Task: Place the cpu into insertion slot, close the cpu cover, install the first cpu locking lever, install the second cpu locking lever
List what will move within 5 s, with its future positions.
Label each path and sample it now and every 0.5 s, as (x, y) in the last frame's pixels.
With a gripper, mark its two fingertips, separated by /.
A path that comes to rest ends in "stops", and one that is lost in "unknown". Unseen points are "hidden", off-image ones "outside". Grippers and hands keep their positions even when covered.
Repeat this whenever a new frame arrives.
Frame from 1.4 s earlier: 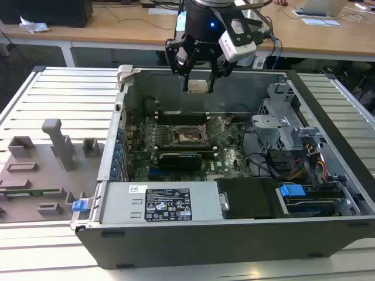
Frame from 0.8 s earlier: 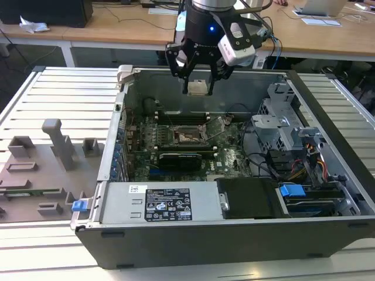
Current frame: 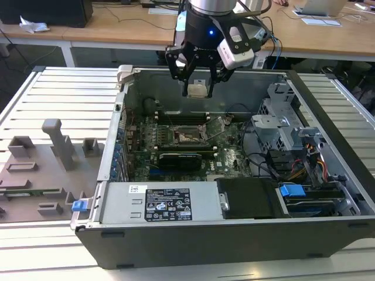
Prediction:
square silver CPU: (197, 91) (197, 93) (197, 95) (197, 97) (196, 99) (196, 100) (196, 101) (196, 103) (196, 105) (195, 107) (195, 109)
gripper: (207, 96)/(186, 95) (207, 98)/(186, 97) (206, 100)/(186, 99) (206, 102)/(186, 101) (206, 103)/(186, 102) (206, 104)/(186, 103) (206, 106)/(186, 105) (205, 107)/(185, 107) (205, 109)/(185, 108) (205, 111)/(185, 110) (205, 113)/(185, 112)

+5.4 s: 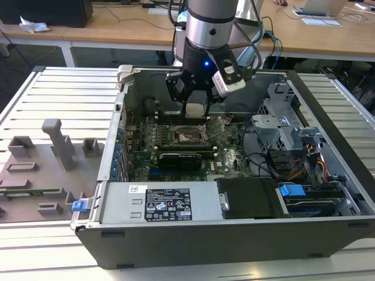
square silver CPU: (195, 110) (195, 110) (195, 111) (195, 112) (195, 114) (195, 115) (194, 116) (194, 118) stops
gripper: (204, 115)/(185, 114) (204, 116)/(185, 115) (204, 115)/(185, 114) (204, 117)/(185, 116) (204, 118)/(185, 117) (204, 119)/(185, 118) (203, 121)/(185, 121) (203, 123)/(185, 123) stops

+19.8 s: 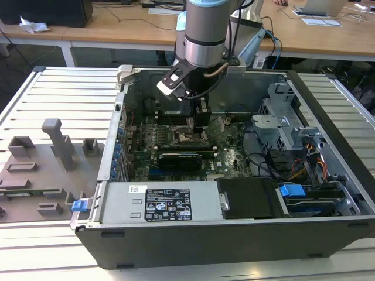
square silver CPU: (195, 123) (195, 123) (195, 123) (195, 123) (195, 123) (194, 125) (193, 127) (192, 129) (191, 131) stops
gripper: (198, 133)/(195, 121) (197, 133)/(195, 121) (196, 134)/(196, 121) (196, 134)/(196, 121) (196, 134)/(196, 122) (196, 136)/(196, 124) (195, 136)/(195, 124) (191, 137)/(191, 125) (190, 139)/(189, 127) (189, 142)/(188, 130) (189, 143)/(188, 131)

